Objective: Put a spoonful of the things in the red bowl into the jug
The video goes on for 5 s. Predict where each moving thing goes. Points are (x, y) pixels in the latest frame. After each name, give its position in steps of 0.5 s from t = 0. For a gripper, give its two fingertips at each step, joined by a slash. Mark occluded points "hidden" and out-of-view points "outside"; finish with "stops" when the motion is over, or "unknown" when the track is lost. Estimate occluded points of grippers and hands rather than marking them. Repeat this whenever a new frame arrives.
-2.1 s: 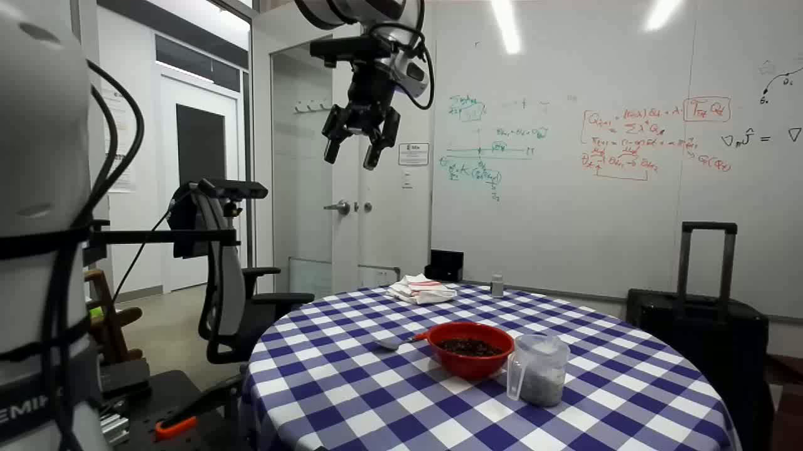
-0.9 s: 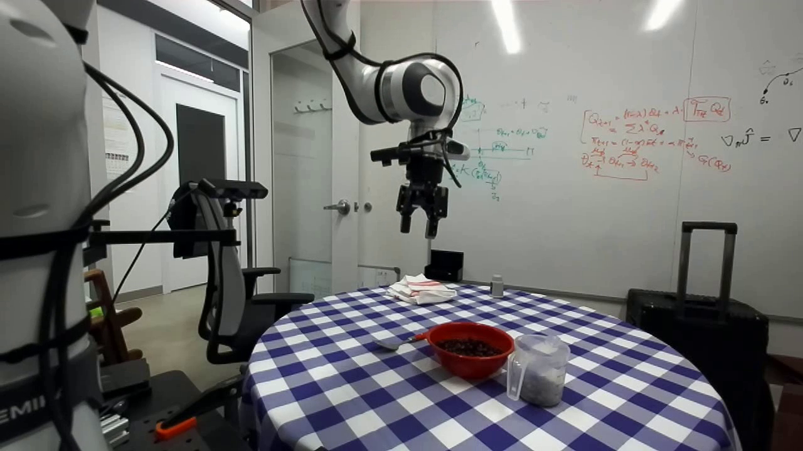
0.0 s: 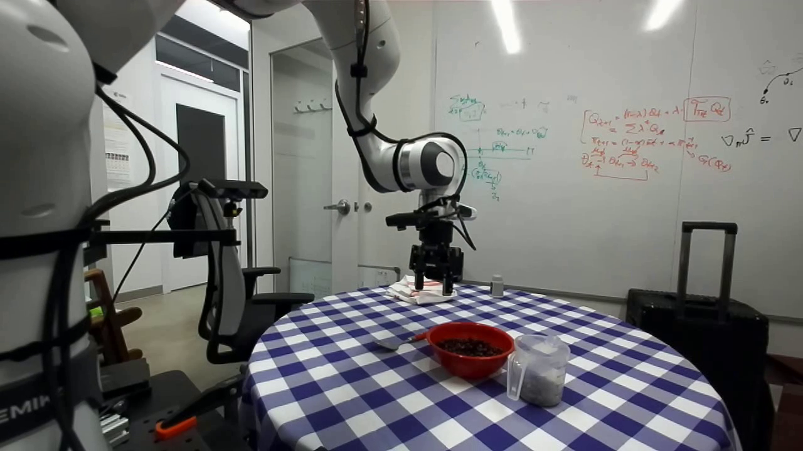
metal spoon with red handle: (406, 341) (406, 341) (406, 341) (407, 341) (410, 340) (415, 332) (424, 297) (456, 298) (488, 300) (512, 304) (507, 323)
gripper: (447, 296)/(421, 291) (451, 315)/(424, 308) (447, 332)/(420, 324) (443, 338)/(425, 332) (439, 334)/(433, 332) (444, 329)/(438, 327) (451, 290)/(444, 288) (493, 257)/(486, 256) (539, 260)/(532, 260) (539, 285)/(532, 285) (542, 299)/(536, 300)

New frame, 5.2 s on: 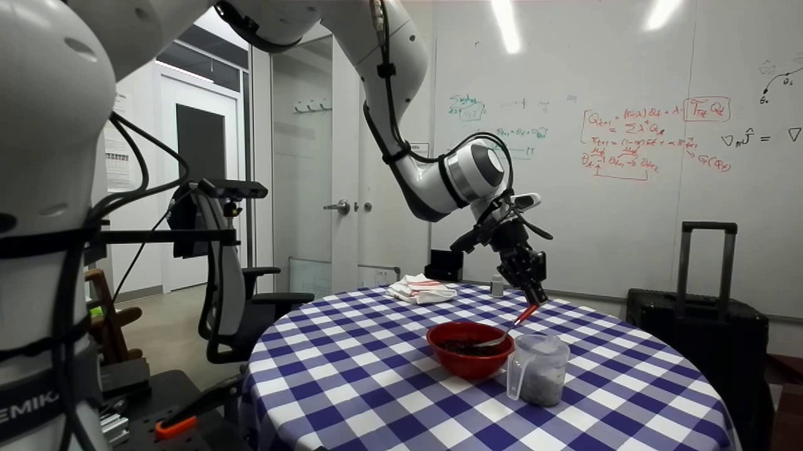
metal spoon with red handle: (504, 331) (499, 332) (494, 334) (489, 335) (484, 336) (478, 336) (469, 333) (473, 329) (473, 319) (483, 313) (501, 304)
spoonful of dark beans: (467, 347) (466, 347) (466, 348) (464, 347) (461, 345) (456, 343) (450, 340) (450, 337) (450, 327) (462, 320) (479, 309)
gripper: (542, 304)/(536, 305) (533, 316)/(528, 317) (528, 312)/(524, 312) (515, 316)/(511, 316) (516, 321)/(512, 321) (510, 319)/(505, 319) (501, 315)/(496, 313) (511, 316)/(506, 314) (508, 306)/(503, 303) (520, 301)/(514, 298) (537, 290)/(530, 288)

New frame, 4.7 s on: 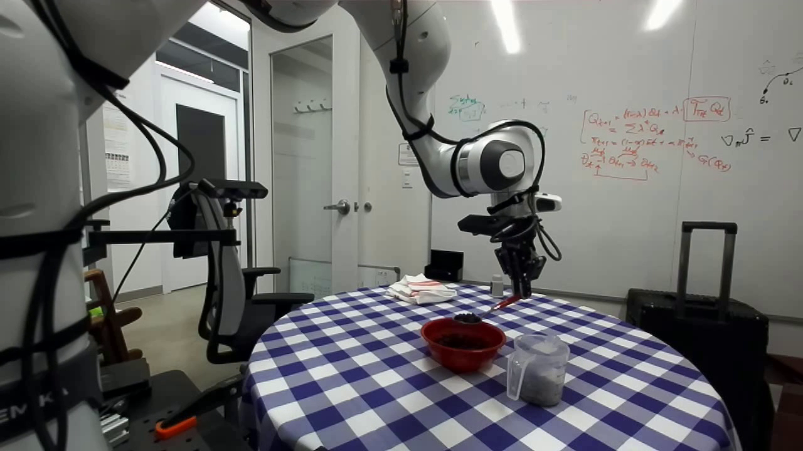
metal spoon with red handle: (488, 311) (507, 300) (532, 297) (553, 306) (567, 319) (586, 327) (586, 317) (591, 311) (595, 305) (600, 296) (602, 287)
spoonful of dark beans: (467, 318) (486, 306) (509, 304) (528, 314) (538, 328) (554, 336) (552, 330) (555, 327) (560, 325) (561, 323) (546, 365)
gripper: (526, 298)/(520, 296) (545, 287)/(538, 285) (573, 283)/(566, 281) (599, 291)/(591, 289) (618, 305)/(610, 302) (640, 309)/(632, 306) (635, 297)/(628, 295) (639, 285)/(632, 284) (642, 273)/(636, 274) (643, 257)/(636, 258) (639, 245)/(633, 246)

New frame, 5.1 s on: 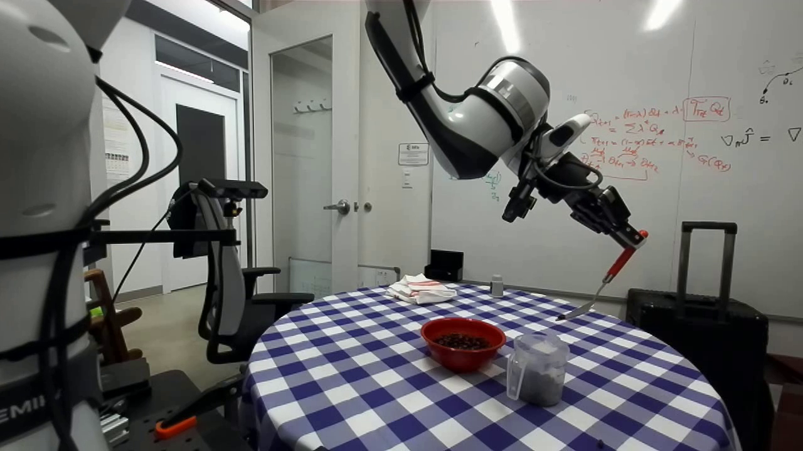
metal spoon with red handle: (602, 286) (601, 286) (574, 283) (508, 269) (435, 266) (402, 293) (397, 318) (400, 331) stops
gripper: (639, 244)/(633, 245) (639, 241)/(633, 242) (612, 250)/(606, 250) (540, 248)/(534, 248) (453, 250)/(448, 249) (429, 285)/(424, 284) (427, 309)/(422, 307) (429, 324)/(424, 322) (434, 329)/(429, 327) (439, 330)/(424, 322) (445, 294)/(421, 283)

